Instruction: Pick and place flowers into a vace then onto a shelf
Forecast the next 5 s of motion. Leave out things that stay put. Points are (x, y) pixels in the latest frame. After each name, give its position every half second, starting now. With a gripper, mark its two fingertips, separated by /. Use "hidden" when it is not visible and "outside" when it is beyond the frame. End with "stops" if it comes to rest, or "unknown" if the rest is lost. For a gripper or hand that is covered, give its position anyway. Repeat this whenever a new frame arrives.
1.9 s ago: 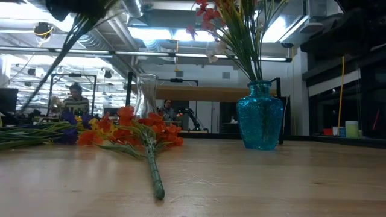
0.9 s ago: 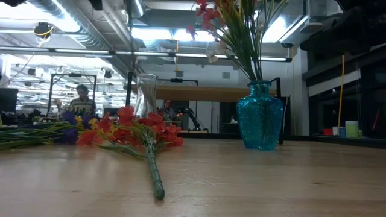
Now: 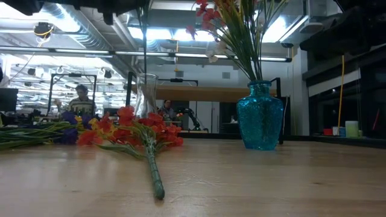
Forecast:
blue flower bunch: (143, 7) (150, 17) (150, 29) (145, 36) (145, 42) (145, 47) stops
robot's left gripper: outside (157, 21)/(157, 21) (156, 37)/(156, 36) (151, 39)/(151, 38) (149, 49)/(151, 47) (147, 62)/(150, 58) (139, 62)/(143, 60) (127, 63)/(129, 60) (120, 61)/(121, 57) (84, 83)/(86, 81) (51, 96)/(55, 97)
robot's right gripper: (302, 44)/(301, 44) (302, 44)/(301, 45) (306, 61)/(305, 61) (306, 59)/(305, 60) (306, 59)/(305, 60) (306, 59)/(305, 60) (306, 60)/(305, 60) (306, 61)/(305, 61) stops

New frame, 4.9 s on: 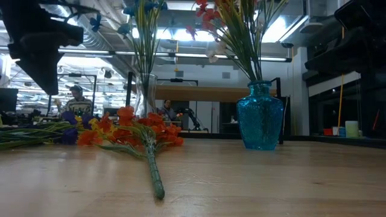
robot's left gripper: (54, 94)/(57, 95) (51, 99)/(57, 101) (57, 102)/(64, 104) (42, 123)/(48, 125) (49, 123)/(53, 125) (53, 118)/(57, 120) (52, 126)/(57, 128) (61, 130)/(66, 130) (64, 129)/(68, 130) (55, 128)/(60, 131) (57, 128)/(62, 131)

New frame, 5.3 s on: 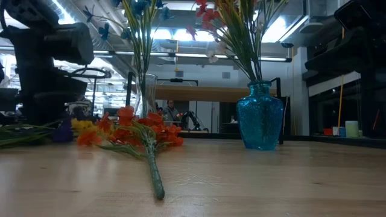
blue flower bunch: (141, 48) (141, 48) (141, 48) (141, 48) (142, 47) (143, 47) (145, 46) (147, 46) (148, 46) (149, 46) (153, 46)
yellow flower bunch: (49, 131) (52, 131) (57, 129) (75, 103) (93, 77) (108, 54) (117, 35) (127, 26) (135, 20) (142, 18) (147, 19)
robot's left gripper: (46, 140)/(52, 143) (54, 136)/(58, 138) (55, 135)/(55, 135) (68, 104)/(69, 104) (91, 77)/(91, 77) (114, 54)/(114, 54) (129, 28)/(129, 28) (133, 20)/(133, 20) (143, 9)/(143, 9) (150, 4)/(150, 4) (155, 0)/(155, 0)

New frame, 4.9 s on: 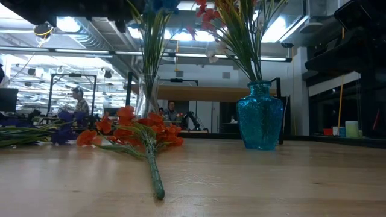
yellow flower bunch: (147, 19) (148, 21) (146, 36) (146, 49) (146, 55) (145, 60) (143, 64) stops
robot's left gripper: (156, 3)/(156, 3) (158, 8)/(158, 7) (148, 29)/(148, 28) (154, 50)/(154, 50) (155, 55)/(155, 54) (154, 65)/(155, 62) (148, 68)/(149, 64) (131, 71)/(131, 68) (124, 76)/(123, 73) (113, 90)/(113, 88) (102, 104)/(103, 104)

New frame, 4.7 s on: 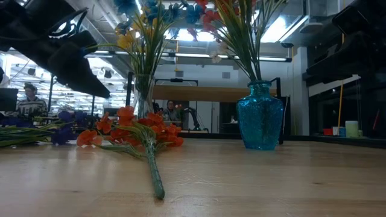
robot's left gripper: (110, 95)/(110, 93) (100, 107)/(100, 106) (108, 87)/(109, 86) (81, 84)/(82, 83) (81, 86)/(82, 85) (59, 84)/(59, 84) (27, 48)/(27, 48) outside outside outside outside

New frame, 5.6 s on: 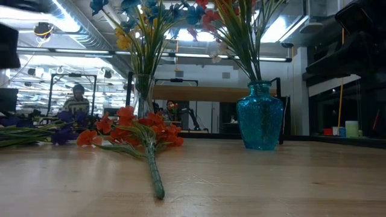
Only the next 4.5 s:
purple flower bunch: (36, 133) (39, 133) (52, 133) (71, 104) (85, 43) (72, 22) (53, 13) (33, 3) (75, 4) (114, 5)
orange flower bunch: (139, 143) (139, 143) (141, 143) (142, 142) (144, 136) (144, 137) (142, 140) (141, 143) stops
robot's left gripper: outside outside outside (21, 117)/(22, 117) (23, 51)/(23, 50) outside outside outside outside outside
robot's right gripper: (308, 68)/(307, 68) (308, 68)/(307, 68) (308, 68)/(307, 68) (308, 68)/(307, 69) (308, 68)/(307, 69) (308, 68)/(307, 68) (306, 57)/(305, 58) (305, 53)/(304, 53) stops

